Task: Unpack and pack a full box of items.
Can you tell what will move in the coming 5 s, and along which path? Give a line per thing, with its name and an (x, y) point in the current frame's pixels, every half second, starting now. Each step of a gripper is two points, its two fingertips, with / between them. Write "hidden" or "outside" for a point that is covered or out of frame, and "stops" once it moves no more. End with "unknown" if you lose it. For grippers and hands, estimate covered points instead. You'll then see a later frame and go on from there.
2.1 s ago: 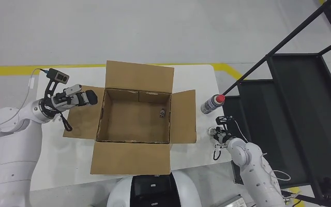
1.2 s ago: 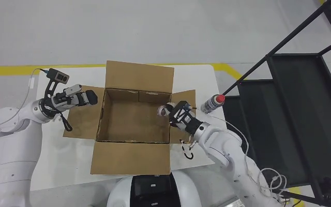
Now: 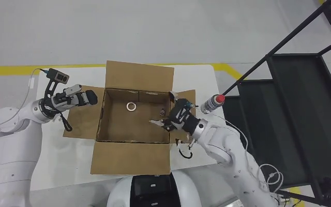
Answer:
spray can with red cap: (213, 103) (213, 103) (213, 103) (213, 103) (212, 103) (215, 99) (202, 98) (154, 108) (144, 113) (132, 125) (133, 135)
robot's left gripper: (99, 95)/(78, 87) (99, 95)/(78, 87) (99, 95)/(78, 87) (99, 96)/(78, 87) (99, 96)/(78, 87) (99, 95)/(78, 87) (99, 96)/(78, 87) (99, 95)/(78, 87) (98, 95)/(79, 86) (73, 93)/(59, 80) (88, 99)/(86, 85)
robot's right gripper: (148, 123)/(169, 93) (211, 110)/(240, 97) (206, 114)/(232, 107) (204, 109)/(228, 105) (201, 104)/(223, 102) (207, 99)/(220, 98) (193, 93)/(210, 83) (139, 115)/(147, 100) (140, 121)/(149, 102) (121, 133)/(140, 104) (153, 126)/(174, 99)

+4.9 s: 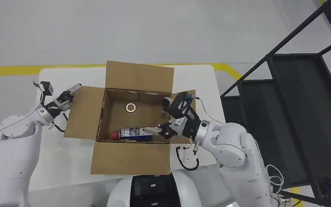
brown cardboard box: (135, 117) (139, 118) (142, 119) stops
small white tape roll: (131, 107) (134, 108) (136, 108) (138, 109) stops
spray can with red cap: (132, 135) (136, 135) (139, 135) (141, 136) (141, 136) (141, 136) (141, 136) (141, 136) (140, 136) stops
clear packing tape strip: hidden hidden hidden hidden hidden hidden hidden (178, 143) (174, 149) (170, 155) (169, 156)
robot's left gripper: (82, 99)/(79, 84) (99, 97)/(87, 83) (114, 100)/(102, 88) (124, 106)/(119, 95) (123, 109)/(125, 101) (111, 96)/(106, 85) (112, 92)/(108, 79) (101, 67)/(100, 55) (104, 67)/(107, 53) (120, 68)/(121, 54) (126, 71)/(120, 54)
robot's right gripper: (143, 132)/(163, 101) (190, 114)/(208, 101) (194, 128)/(206, 120) (161, 147)/(170, 127) (147, 147)/(162, 130) (153, 143)/(167, 123) (155, 147)/(166, 131) (175, 153)/(186, 153) (168, 168)/(173, 171) (174, 166)/(167, 170) (177, 148)/(165, 155)

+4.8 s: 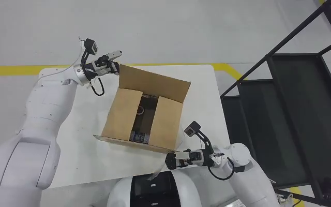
clear packing tape strip: (169, 156) (169, 157) (169, 157) (169, 157) (169, 157) (169, 157) (169, 157) (176, 150) (185, 137) (192, 127) (195, 123)
robot's left gripper: (123, 67)/(120, 52) (126, 81)/(118, 66) (125, 105)/(129, 96) (125, 106)/(125, 95) (122, 112)/(125, 103) (122, 111)/(126, 103) (123, 112)/(127, 103) (124, 112)/(128, 104) (124, 113)/(130, 106) stops
robot's right gripper: (176, 156)/(166, 162) (172, 137)/(167, 144) (169, 131)/(171, 138) (181, 128)/(182, 133) (184, 129)/(184, 134) (175, 135)/(181, 139) (167, 137)/(175, 143) (171, 124)/(177, 132) (190, 115)/(192, 122) (196, 119)/(196, 119) (198, 119)/(199, 118)

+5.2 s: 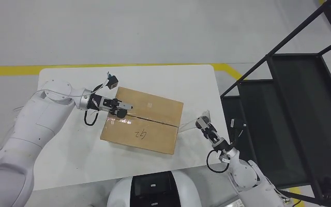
brown cardboard box: (143, 121) (146, 121) (147, 122) (144, 126) (142, 127) (142, 127) (141, 127) stops
clear packing tape strip: (195, 123) (194, 119) (185, 117) (166, 125) (157, 127) (153, 128) (149, 128) (145, 127) (141, 126) (138, 124) (138, 125)
robot's left gripper: (125, 113)/(131, 107) (125, 113)/(132, 107) (124, 113)/(131, 107) (125, 114)/(131, 108) (125, 113)/(131, 108) (118, 95)/(116, 88) (117, 98)/(113, 91) (115, 98)/(110, 91) (109, 92)/(101, 85) (96, 91)/(84, 85) (90, 93)/(77, 88)
robot's right gripper: (197, 118)/(198, 118) (201, 120)/(201, 120) (178, 118)/(178, 118) (158, 123)/(158, 123) (147, 129)/(157, 125) (141, 130)/(154, 127) (136, 127)/(151, 122) (128, 127)/(145, 123) (119, 122)/(135, 121) (108, 114)/(125, 116) (97, 109)/(115, 113)

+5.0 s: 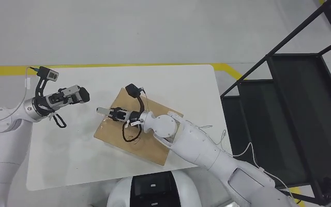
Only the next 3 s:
robot's left gripper: (90, 93)/(77, 88) (96, 94)/(83, 90) (127, 112)/(124, 110) (148, 126)/(152, 128) (147, 127)/(154, 125) (124, 115)/(130, 112) (102, 103)/(103, 95)
robot's right gripper: (97, 109)/(115, 113) (117, 119)/(130, 121) (157, 128)/(161, 133) (190, 128)/(187, 134) (199, 128)/(194, 134) (196, 129)/(193, 134) (200, 126)/(194, 131)

